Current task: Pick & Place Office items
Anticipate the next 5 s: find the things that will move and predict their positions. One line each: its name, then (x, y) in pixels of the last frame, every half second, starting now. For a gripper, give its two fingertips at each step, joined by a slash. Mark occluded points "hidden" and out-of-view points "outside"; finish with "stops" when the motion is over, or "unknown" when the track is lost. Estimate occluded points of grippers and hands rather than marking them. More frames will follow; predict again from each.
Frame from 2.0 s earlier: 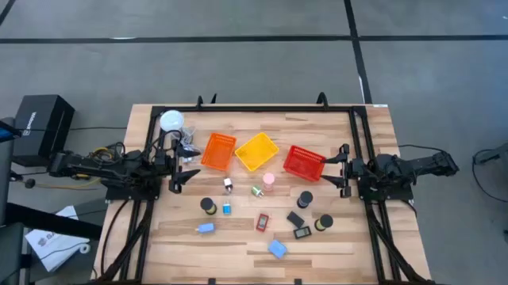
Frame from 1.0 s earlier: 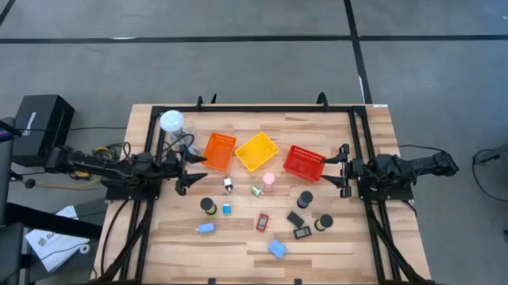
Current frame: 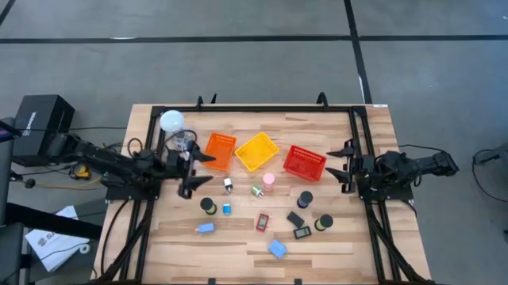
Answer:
robot's left gripper: (216, 160)/(213, 177) (230, 169)/(231, 187) (234, 152)/(234, 170) (237, 158)/(232, 172) (229, 173)/(221, 183) (231, 177)/(221, 185) (235, 180)/(225, 187) (230, 182)/(221, 188) (229, 183)/(225, 187) (231, 178)/(227, 183) (222, 139)/(222, 146)

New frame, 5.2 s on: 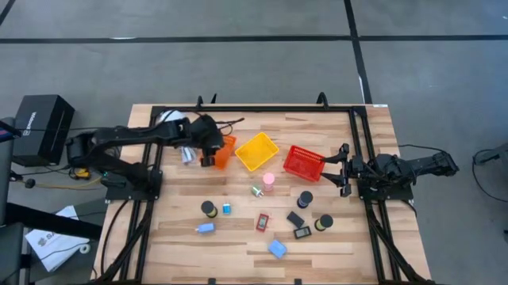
yellow bottle with black cap: (210, 209) (210, 209) (210, 209) (210, 209) (210, 209) (210, 209) (210, 209) (210, 209) (210, 209) (214, 205) (223, 194)
robot's left gripper: (219, 142)/(219, 149) (217, 147)/(218, 153) (217, 143)/(219, 151) (219, 140)/(221, 149) (221, 169)/(220, 180) (221, 196)/(218, 210) (216, 197)/(215, 211) (214, 201)/(213, 215) (210, 199)/(210, 213) (210, 201)/(210, 212) (222, 184)/(223, 194)

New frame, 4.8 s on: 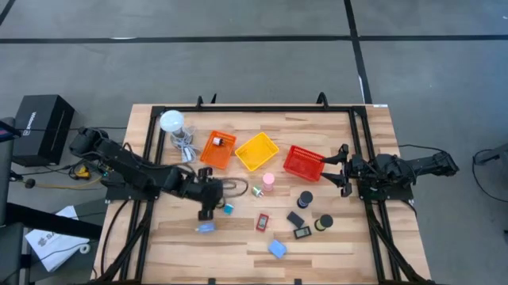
yellow bottle with black cap: (218, 201) (233, 177) (246, 154) stops
robot's left gripper: (220, 191)/(220, 202) (235, 167)/(235, 178) (241, 139)/(243, 149) (243, 143)/(245, 153) (243, 145)/(245, 157) (243, 140)/(246, 154) (237, 130)/(242, 143) (239, 147)/(241, 162) (237, 152)/(238, 167) stops
robot's right gripper: (320, 173)/(319, 161) (320, 173)/(319, 161) (320, 173)/(319, 161) (320, 173)/(319, 161) (320, 173)/(319, 161) (320, 173)/(319, 161) (320, 173)/(319, 161) (326, 172)/(323, 160) (316, 179)/(313, 166) (281, 205)/(278, 191) (272, 222)/(263, 213)

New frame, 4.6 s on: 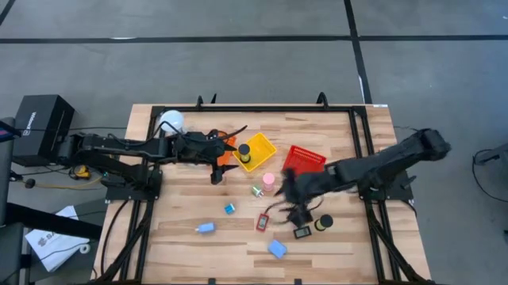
robot's right gripper: (279, 211)/(274, 198) (271, 223)/(262, 214) (267, 225)/(258, 217) (266, 225)/(256, 217) (265, 226)/(255, 218) (264, 226)/(255, 219) (263, 223)/(257, 219) (275, 206)/(271, 201) (281, 183)/(278, 177) (292, 165)/(290, 157) (296, 161)/(295, 154)

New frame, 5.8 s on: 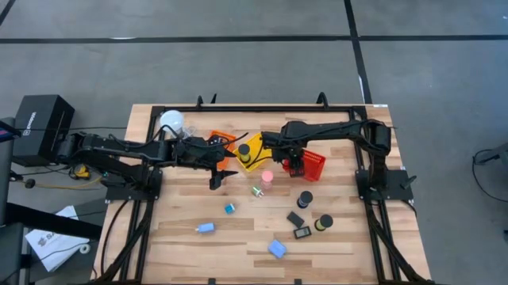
light blue power adapter: (206, 228) (206, 228) (206, 228) (206, 228) (206, 228) (206, 228) (206, 228) (207, 225) (211, 214) (219, 194) (218, 168)
robot's left gripper: (236, 157)/(237, 172) (236, 157)/(237, 172) (237, 160)/(237, 176) (229, 206)/(225, 221) (215, 216)/(214, 230) (210, 216)/(212, 229) (208, 220)/(210, 232) (208, 220)/(210, 230) (209, 220)/(211, 226) (221, 195)/(222, 201) (216, 140)/(219, 146)
robot's right gripper: (296, 164)/(295, 155) (300, 167)/(299, 158) (294, 166)/(294, 159) (287, 197)/(286, 189) (278, 214)/(276, 206) (274, 211)/(272, 204) stops

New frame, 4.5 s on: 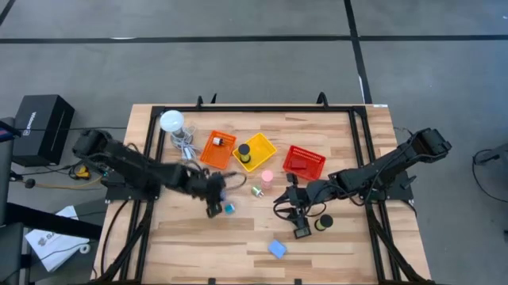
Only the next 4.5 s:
light blue power adapter: (219, 194) (218, 168) (216, 142) (218, 147) (220, 149) stops
robot's left gripper: (221, 195)/(222, 201) (216, 140)/(219, 146) (216, 141)/(219, 147) (216, 144)/(220, 150) (218, 143)/(221, 149) (224, 147)/(227, 153) (225, 141)/(228, 148) stops
robot's right gripper: (275, 211)/(274, 203) (275, 210)/(273, 203) (275, 210)/(273, 203) (275, 210)/(274, 203) (275, 211)/(273, 203) (269, 202)/(268, 195) (265, 182)/(265, 174) (264, 185)/(264, 171) (256, 181)/(257, 166) (260, 184)/(260, 171)

